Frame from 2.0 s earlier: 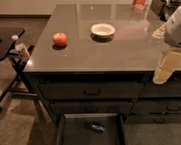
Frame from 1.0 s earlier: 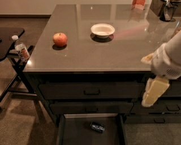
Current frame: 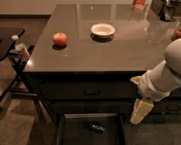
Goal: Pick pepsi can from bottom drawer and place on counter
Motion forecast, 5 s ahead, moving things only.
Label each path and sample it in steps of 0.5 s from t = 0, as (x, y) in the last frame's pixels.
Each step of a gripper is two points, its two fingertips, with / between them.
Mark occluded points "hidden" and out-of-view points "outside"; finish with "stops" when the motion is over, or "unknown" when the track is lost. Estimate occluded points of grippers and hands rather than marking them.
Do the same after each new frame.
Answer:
robot gripper: (131, 80)/(133, 122) (124, 86)/(124, 128) (119, 91)/(115, 131) (120, 92)/(113, 129) (120, 93)/(112, 129) (119, 96)/(112, 130) (117, 102)/(113, 133) (115, 106)/(112, 136) (114, 109)/(110, 139) (113, 112)/(108, 140) (111, 115)/(107, 142)

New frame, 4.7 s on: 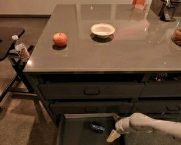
robot gripper: (112, 113)/(108, 141) (111, 116)/(106, 143) (110, 118)/(105, 144) (108, 119)/(103, 144) (106, 119)/(100, 144) (104, 118)/(98, 143) (102, 119)/(96, 142) (101, 119)/(95, 142) (99, 121)/(95, 139) (97, 123)/(95, 135) (97, 125)/(94, 134)

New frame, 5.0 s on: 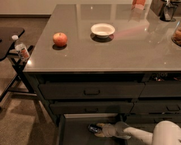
blue pepsi can: (95, 129) (96, 129) (100, 129) (106, 126) (113, 122) (119, 118) (121, 117) (123, 117) (127, 110) (131, 102) (132, 96)
robot gripper: (97, 125)/(94, 134) (98, 125)/(96, 134) (101, 124)/(100, 134) (107, 121)/(106, 131) (114, 117)/(112, 128) (120, 113)/(119, 125) (122, 112)/(121, 124) (123, 111)/(122, 123) (128, 104)/(127, 117) (132, 95)/(131, 110) (133, 89)/(132, 105)

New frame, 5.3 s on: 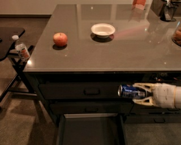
blue pepsi can: (132, 92) (130, 77) (126, 61) (123, 57) (122, 53) (117, 45) (114, 41) (111, 43) (108, 44) (107, 44) (107, 44)
robot gripper: (133, 85)/(133, 101) (129, 69)/(131, 86) (124, 51)/(130, 70) (122, 46)/(127, 65) (120, 43)/(125, 61) (117, 34)/(120, 52) (114, 31)/(115, 47) (111, 35)/(111, 50) (109, 36)/(108, 50) stops

